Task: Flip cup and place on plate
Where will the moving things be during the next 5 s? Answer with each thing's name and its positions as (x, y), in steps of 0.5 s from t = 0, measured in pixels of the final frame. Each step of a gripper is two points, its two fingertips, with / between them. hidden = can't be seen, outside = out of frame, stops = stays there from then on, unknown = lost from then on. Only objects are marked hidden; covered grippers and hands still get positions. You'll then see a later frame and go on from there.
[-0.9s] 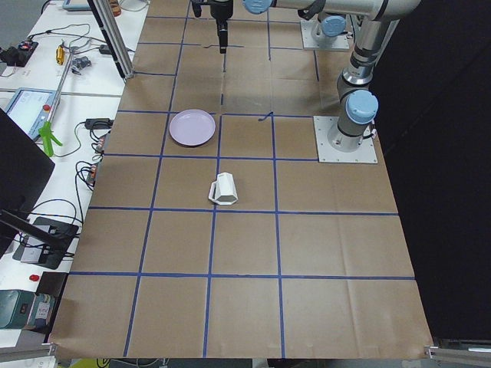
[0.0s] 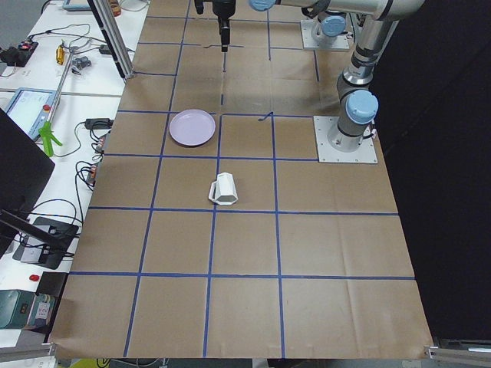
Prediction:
white faceted cup: (224, 189) (224, 189) (224, 189) (224, 189) (224, 189) (224, 189) (224, 189) (224, 189) (221, 186) (217, 179) (209, 158)
black robot gripper: (225, 52)/(225, 46) (218, 95)/(220, 88) (220, 144)/(223, 135) (226, 196)/(229, 186) (230, 208)/(231, 208) (231, 205)/(231, 214) (230, 193)/(230, 204) (229, 182)/(229, 194) (224, 183)/(225, 191) (218, 178)/(219, 182) (208, 155)/(209, 157)

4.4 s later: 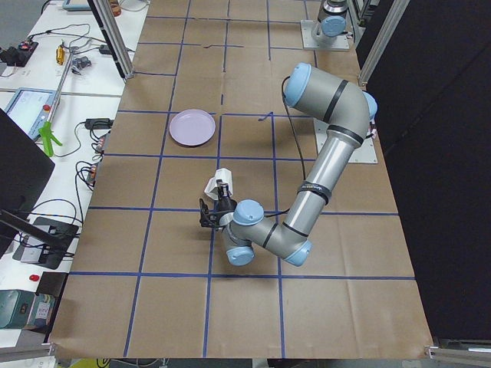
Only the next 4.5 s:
white faceted cup: (219, 184) (211, 163) (202, 142) (193, 121) (190, 112) (188, 106) (186, 100) (188, 109) (189, 119) (191, 119)
black robot gripper: (220, 183)/(222, 188) (210, 160)/(212, 162) (200, 137)/(201, 137) (190, 114)/(191, 111) (188, 105)/(188, 102) (186, 98)/(187, 95) (185, 92)/(186, 89) (187, 102)/(188, 99) (189, 112)/(190, 109) (198, 99)/(198, 93)

